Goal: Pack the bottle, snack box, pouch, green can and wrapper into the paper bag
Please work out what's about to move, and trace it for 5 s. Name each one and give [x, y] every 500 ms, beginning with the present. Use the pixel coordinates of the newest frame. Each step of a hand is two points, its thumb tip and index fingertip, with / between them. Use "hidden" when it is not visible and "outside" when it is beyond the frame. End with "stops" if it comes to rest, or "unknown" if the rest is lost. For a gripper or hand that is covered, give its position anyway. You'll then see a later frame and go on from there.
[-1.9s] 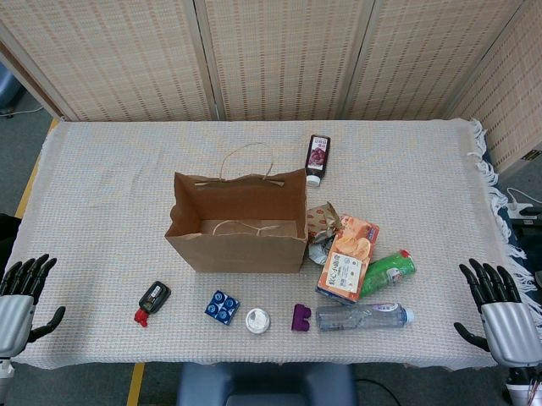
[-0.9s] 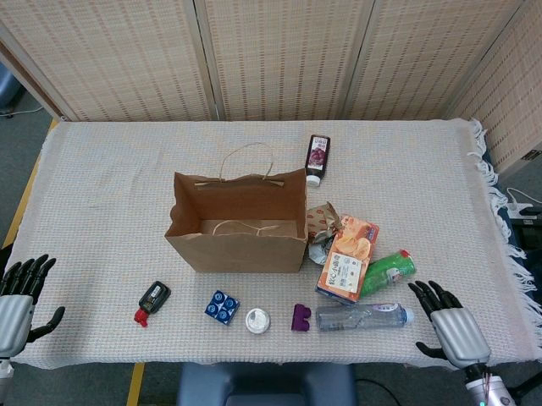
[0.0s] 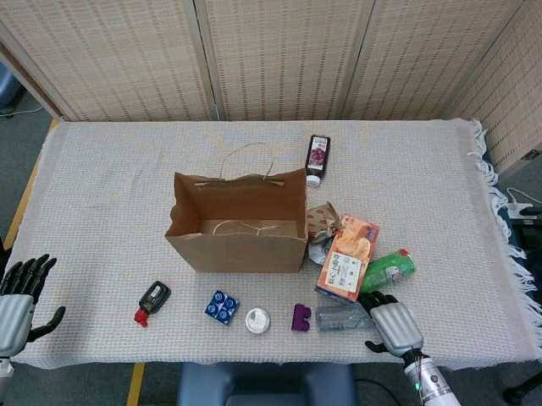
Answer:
clear plastic bottle: [362, 317] [359, 321] [355, 323] [362, 296] [365, 246] [328, 181] [251, 170] [221, 192] [242, 210] [262, 231] [269, 233]
right robot hand: [366, 343]/[358, 297] [358, 342]/[351, 304] [355, 338]/[348, 309] [364, 313]/[361, 281] [368, 266]/[370, 231] [336, 204]/[338, 167] [265, 194]/[262, 155] [231, 211]/[224, 165] [256, 210]/[249, 147] [315, 227]/[309, 163] [367, 273]/[344, 219]

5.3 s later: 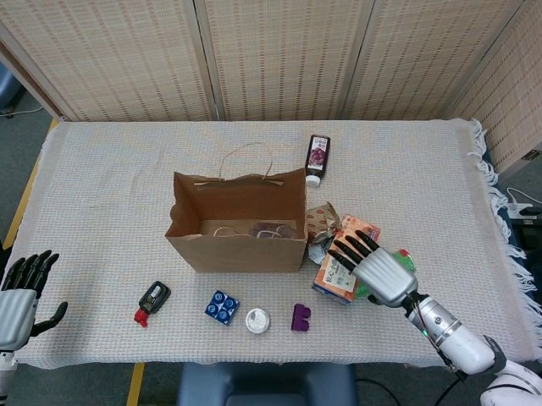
orange snack box: [346, 259] [346, 259] [347, 259] [357, 252] [388, 211] [337, 166] [269, 159] [248, 170] [257, 172] [246, 191] [233, 220]
right robot hand: [369, 298]/[329, 251] [362, 291]/[323, 251] [354, 289]/[315, 252] [361, 283]/[326, 249] [385, 247]/[358, 201] [331, 215]/[300, 167] [275, 211]/[222, 184] [265, 214]/[203, 202] [276, 210]/[215, 203] [277, 202]/[202, 189] [291, 208]/[231, 181]

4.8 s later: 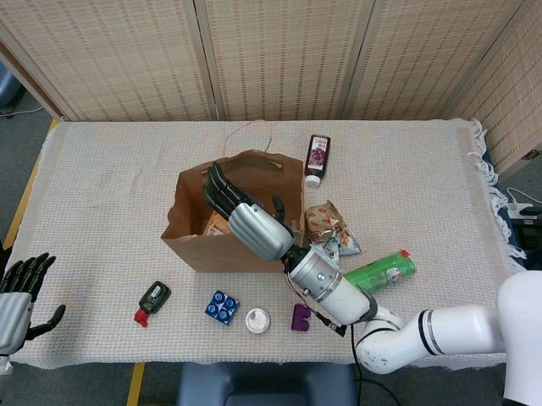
gold foil pouch: [324, 222] hidden [324, 222] [324, 222] [324, 222] [334, 212] [363, 183] [349, 159] [275, 181] [252, 195] hidden
right robot hand: [275, 196]/[205, 188] [315, 227]/[271, 170] [360, 258]/[335, 206] [350, 260]/[331, 219] [326, 248]/[310, 211] [326, 230]/[319, 207] [353, 208]/[349, 182] [339, 189]/[336, 161] [269, 213]/[260, 183] [251, 226]/[235, 184] [282, 231]/[264, 171]

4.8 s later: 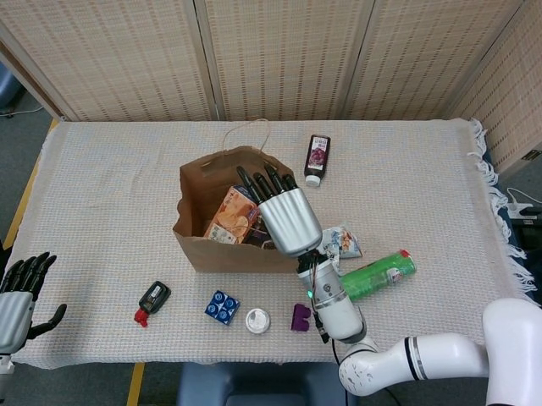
green can: [373, 277] [373, 277] [373, 277] [373, 277] [374, 278] [381, 270] [388, 238] [335, 198] [279, 175] [252, 176] [242, 184]
right robot hand: [257, 228]/[238, 167] [321, 234]/[304, 177] [373, 257]/[351, 205] [388, 298]/[357, 252] [382, 301]/[354, 259] [380, 286]/[363, 250] [384, 254]/[379, 218] [332, 218]/[334, 176] [282, 200]/[285, 152] [265, 204]/[260, 157] [243, 207]/[244, 154]

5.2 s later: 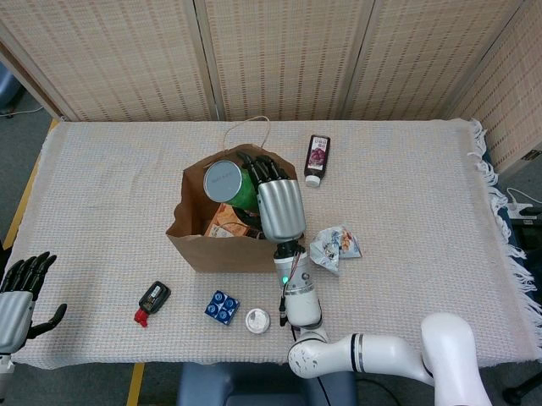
green can: [239, 188] [259, 182] [261, 189] [271, 196] [277, 200] [272, 214] [269, 218] stops
crumpled silver wrapper: [334, 248] [334, 248] [334, 248] [334, 248] [334, 248] [334, 248] [334, 248] [334, 248] [332, 252] [329, 252] [350, 223]
right robot hand: [234, 208]/[237, 153] [258, 209]/[264, 139] [259, 211]/[264, 143] [256, 211]/[273, 141] [267, 195]/[296, 121] [307, 196]/[335, 122] [351, 242]/[359, 179] [341, 267]/[338, 210] [331, 269]/[329, 223] [334, 255]/[333, 237] [357, 228]/[361, 212]

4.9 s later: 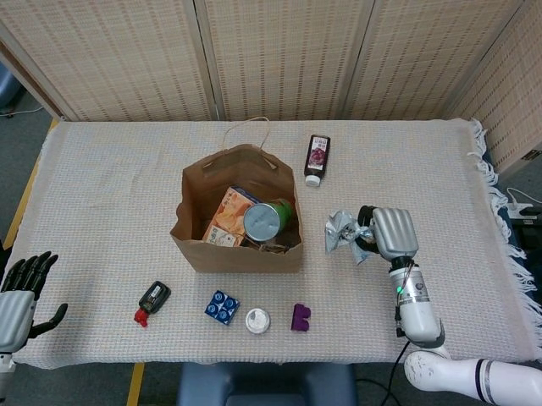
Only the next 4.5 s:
green can: [268, 219] [268, 219] [268, 219] [268, 219] [267, 224] [266, 226] [252, 233] stops
crumpled silver wrapper: [350, 235] [350, 176] [300, 153] [260, 158] [242, 176] [257, 167] [252, 179] [248, 183] stops
right robot hand: [357, 239]/[360, 223] [357, 184]/[367, 165] [309, 163]/[319, 142] [270, 167]/[276, 147] [252, 183]/[256, 163] [265, 178]/[274, 109] [271, 177]/[285, 110] [319, 198]/[333, 130] [387, 242]/[399, 176] [446, 288]/[456, 228]

